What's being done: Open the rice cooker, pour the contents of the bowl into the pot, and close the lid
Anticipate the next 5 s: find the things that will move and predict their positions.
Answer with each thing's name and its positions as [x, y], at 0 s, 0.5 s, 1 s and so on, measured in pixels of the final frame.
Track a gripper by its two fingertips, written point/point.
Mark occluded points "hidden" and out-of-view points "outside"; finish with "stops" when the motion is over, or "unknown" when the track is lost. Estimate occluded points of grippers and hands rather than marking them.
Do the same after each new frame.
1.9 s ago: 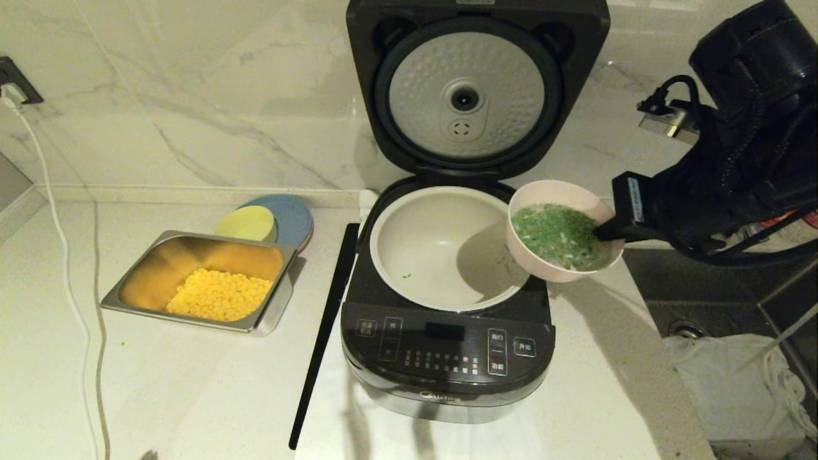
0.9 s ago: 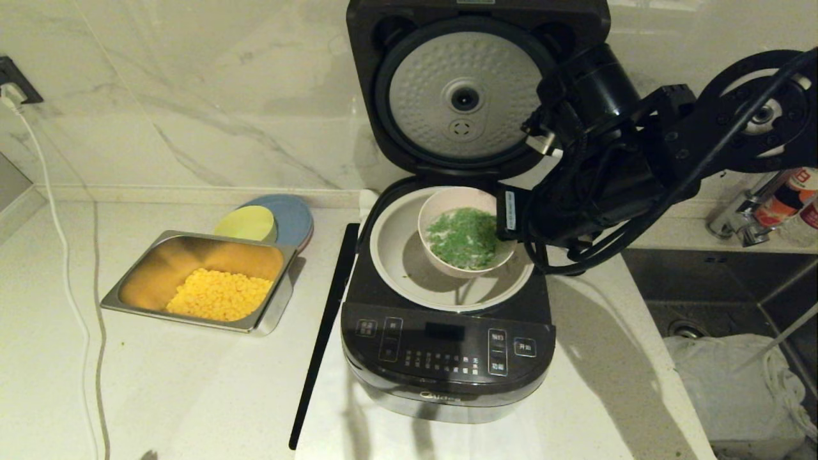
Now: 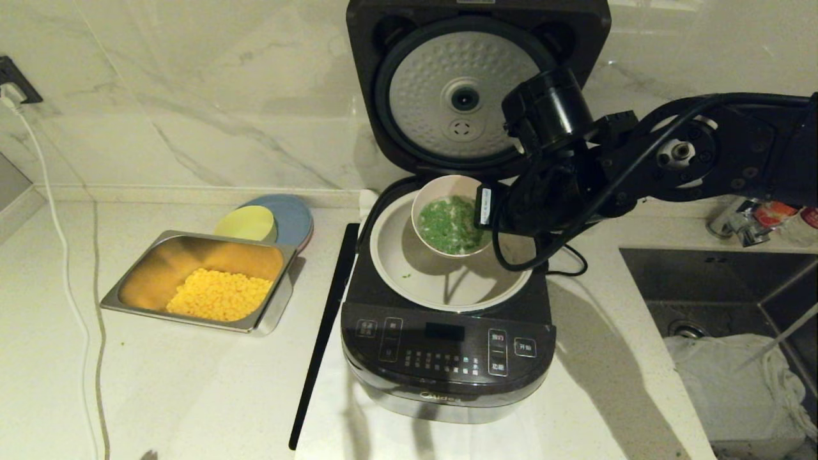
pink bowl: [455, 217] [453, 210] [452, 202] [452, 192] [453, 177] [449, 171] [442, 172] [453, 172] [519, 181] [671, 225] [773, 263]
robot's right gripper: [473, 200]/[475, 200] [480, 190]/[482, 190] [478, 178]/[480, 178] [475, 166]/[477, 166] [486, 147]/[489, 147] [477, 147]/[479, 147] [470, 146]/[472, 146] [478, 145]/[481, 145] [532, 157]/[535, 158] [696, 205]/[699, 206] outside

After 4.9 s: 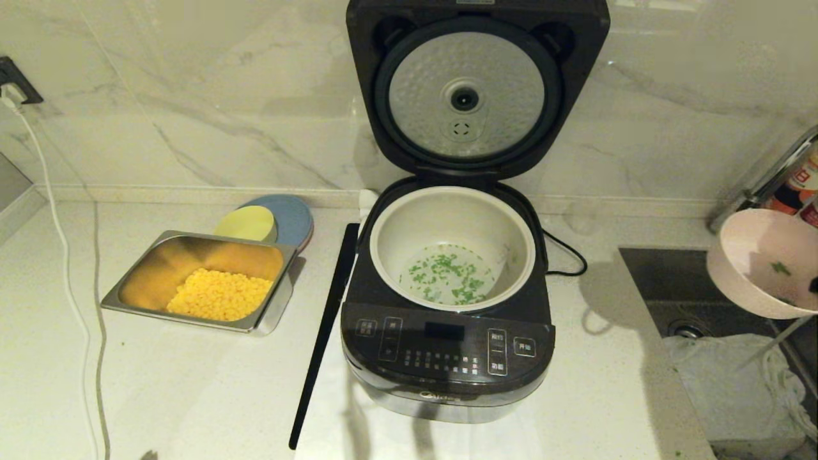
pink bowl: [773, 263] hidden hidden hidden hidden [813, 318] [806, 315] [798, 312] [784, 307] [718, 291] [658, 260]
robot's right gripper: [807, 256]/[809, 257] outside outside outside outside outside outside outside [807, 307]/[809, 309] [738, 284]/[740, 285] [673, 246]/[675, 247]

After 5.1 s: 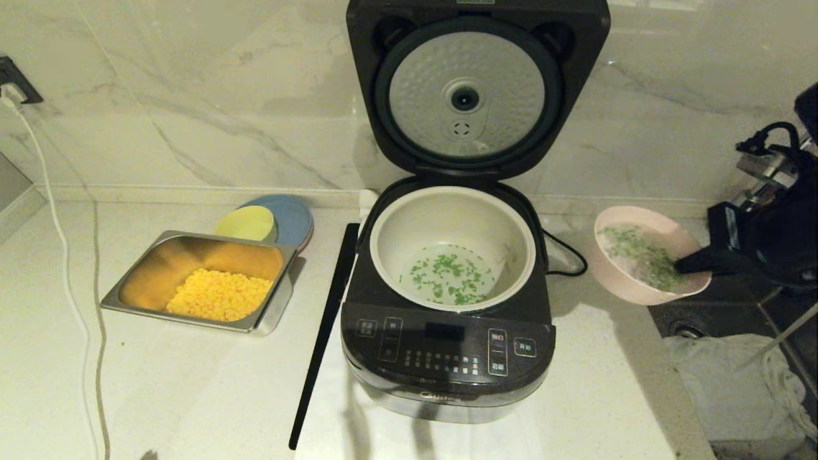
pink bowl: [651, 256] [575, 237] [510, 226] [477, 238] [445, 249] [449, 236] [452, 222] [450, 214] [445, 201] [444, 192] [446, 191]
robot's right gripper: [663, 242]/[665, 243] [590, 219]/[592, 220] [527, 208]/[529, 209] [479, 223]/[481, 223] [462, 231]/[464, 232] [467, 216]/[469, 216] [477, 204]/[479, 204] [471, 189]/[473, 189] [469, 174]/[471, 174] [471, 169]/[473, 169] [473, 162]/[475, 162]

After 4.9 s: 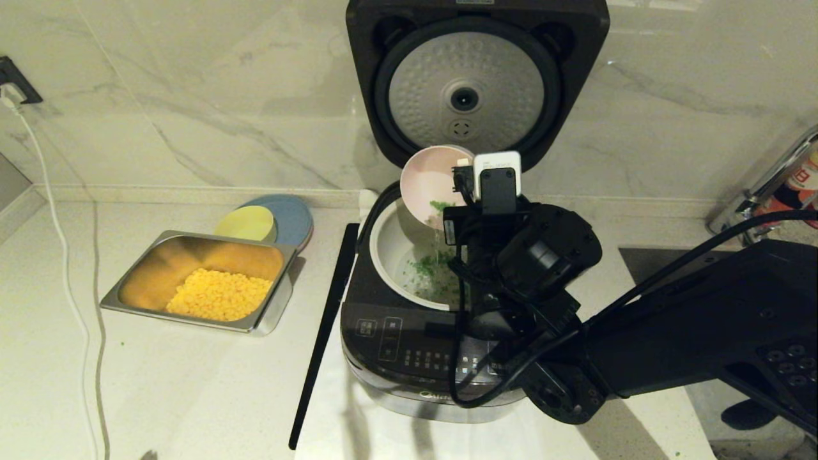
pink bowl: [444, 189] [453, 196] [462, 204] [491, 212] [598, 227] [703, 251] [782, 281] hidden hidden [813, 335] [811, 331]
robot's right gripper: [473, 164]/[475, 164] [473, 155]/[475, 155] [475, 169]/[477, 169] [494, 203]/[496, 204] [579, 213]/[581, 213] [722, 249]/[724, 250] outside outside outside outside outside

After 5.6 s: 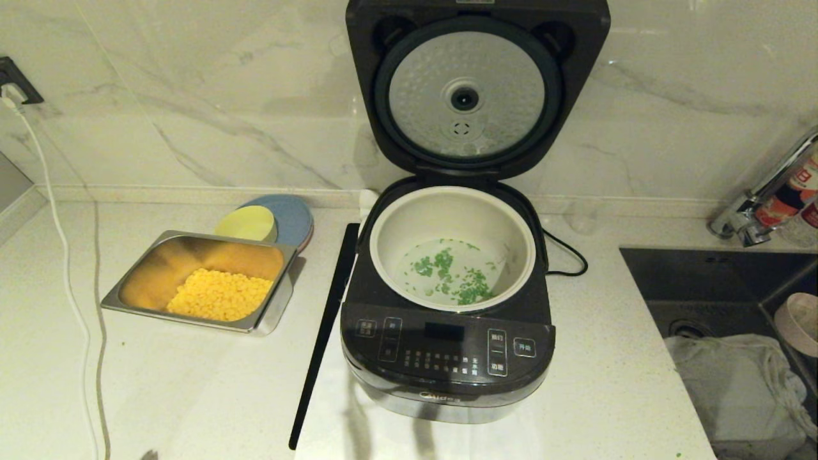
pink bowl: [808, 326] [803, 320] [765, 286] [704, 273] [643, 246] [554, 233] [483, 227] [472, 230] [462, 234] [455, 220] [446, 203]
robot's right gripper: outside outside [783, 286]/[784, 288] [722, 265]/[724, 266] [660, 231]/[662, 232] [567, 200]/[569, 201] [488, 214]/[490, 214] [468, 220]/[470, 220] [477, 217]/[479, 217] [476, 196]/[478, 196] [468, 185]/[470, 186]

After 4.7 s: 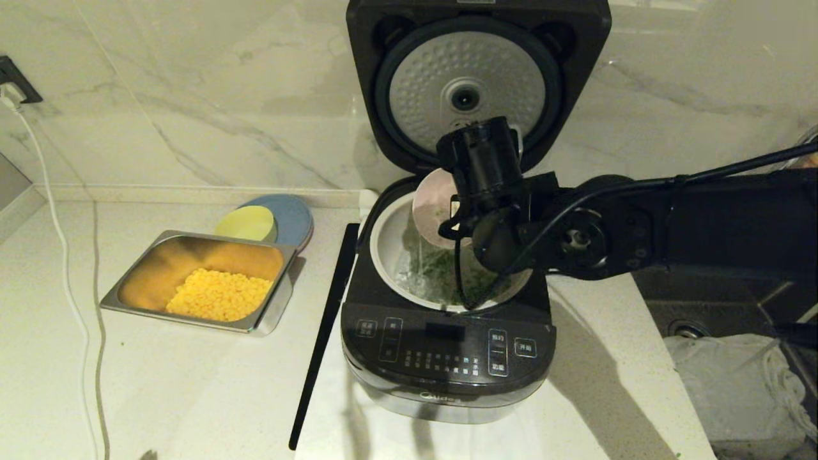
pink bowl: [454, 208] [439, 199] [430, 201] [427, 204] [426, 206] [429, 211] [439, 208] [460, 178] [514, 208] [654, 216] [752, 253]
robot's right gripper: [474, 186]/[476, 186] [461, 179]/[463, 179] [457, 176]/[459, 176] [456, 189]/[459, 189] [455, 206]/[457, 206] [456, 205]/[458, 205] [466, 189]/[468, 189] [490, 151]/[492, 151] [533, 184]/[535, 184] [675, 186]/[678, 186] [789, 242]/[792, 243]

